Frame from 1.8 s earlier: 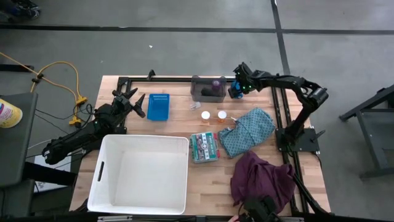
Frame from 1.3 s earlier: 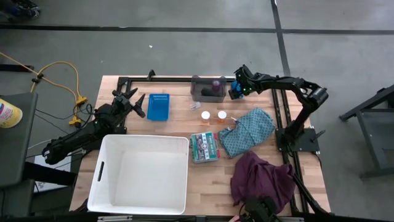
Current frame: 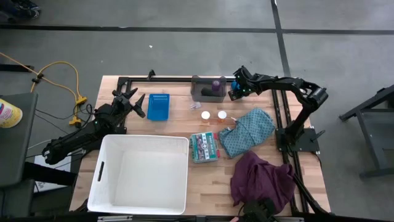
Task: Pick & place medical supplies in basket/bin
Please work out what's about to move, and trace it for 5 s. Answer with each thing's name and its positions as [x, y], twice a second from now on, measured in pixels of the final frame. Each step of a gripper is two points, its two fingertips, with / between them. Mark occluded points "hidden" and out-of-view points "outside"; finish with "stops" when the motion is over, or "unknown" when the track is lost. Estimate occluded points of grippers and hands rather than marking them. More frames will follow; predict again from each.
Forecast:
blue bandage roll: [237, 88] [236, 80] [233, 74] [215, 74] [204, 77] [205, 84] [205, 87] [204, 92] stops
robot's right gripper: [236, 94]/[241, 92] [236, 85]/[240, 84] [232, 82]/[236, 80] [215, 81]/[219, 78] [204, 84]/[208, 81] [209, 91]/[211, 87] [209, 92]/[211, 87] [207, 92]/[210, 86] [206, 92]/[209, 85] [207, 85]/[210, 78] [211, 86]/[214, 79]

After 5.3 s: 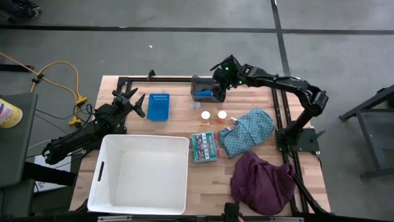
robot's right gripper: [211, 90]/[213, 84] [217, 111]/[217, 104] [220, 114]/[219, 106] [223, 116]/[223, 108] [226, 119]/[226, 111] [225, 118]/[225, 111] [224, 117]/[227, 111] [225, 118]/[228, 112] [226, 121]/[229, 115] stops

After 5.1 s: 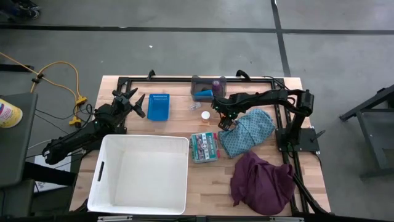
orange pill bottle with white cap: [222, 115] [222, 113] [218, 101] [215, 97] [201, 95] [186, 93] [181, 97] stops
robot's right gripper: [226, 120]/[229, 115] [225, 119]/[228, 114] [218, 106]/[221, 101] [213, 102]/[216, 97] [197, 100]/[200, 94] [181, 96]/[184, 90] [178, 104]/[180, 98] stops

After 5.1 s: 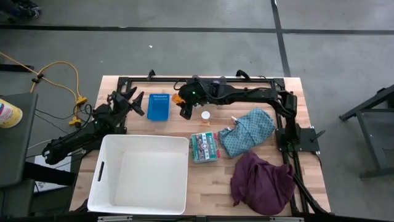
orange pill bottle with white cap: [180, 99] [180, 99] [180, 99] [179, 102] [179, 106] [178, 110] stops
robot's left gripper: [137, 89]/[144, 93] [144, 90]/[149, 96] [161, 94]/[163, 102] [168, 95]/[168, 103] [167, 97]/[166, 105] [170, 102]/[170, 110] [171, 100]/[172, 108] [171, 102]/[172, 112] [174, 104]/[175, 114] stops
robot's right gripper: [177, 103]/[179, 97] [177, 103]/[179, 97] [177, 103]/[179, 97] [179, 108]/[180, 102] [178, 115]/[177, 108] stops

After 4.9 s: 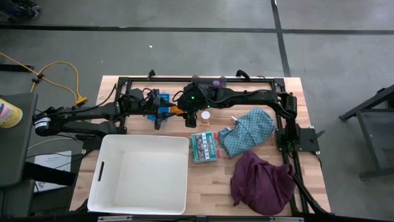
orange pill bottle with white cap: [178, 110] [178, 110] [178, 110] [178, 110] [177, 110] [177, 109] [172, 101] [161, 102] [159, 108] stops
robot's left gripper: [175, 105]/[176, 111] [175, 104]/[176, 111] [175, 105]/[176, 111] [175, 105]/[176, 111] [175, 105]/[176, 111] [175, 105]/[176, 111] [167, 94]/[170, 100] [157, 97]/[162, 102] [154, 102]/[158, 105] stops
robot's right gripper: [177, 114]/[177, 108] [177, 114]/[177, 108] [178, 117]/[177, 108] [178, 116]/[178, 106] [179, 114]/[179, 104] [186, 112]/[186, 101] [189, 112]/[189, 101] stops

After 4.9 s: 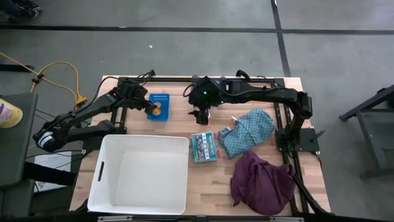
orange pill bottle with white cap: [156, 110] [162, 104] stops
robot's left gripper: [152, 102]/[157, 105] [151, 102]/[157, 105] [164, 96]/[167, 101] [167, 97]/[169, 104] stops
robot's right gripper: [189, 113]/[189, 102] [189, 113]/[189, 102] [189, 113]/[189, 102] [192, 112]/[193, 101] [198, 107]/[198, 97] [197, 109]/[198, 100] [202, 113]/[203, 104] [206, 115]/[208, 106] [212, 121]/[214, 112] [209, 123]/[211, 114] [204, 121]/[206, 113]

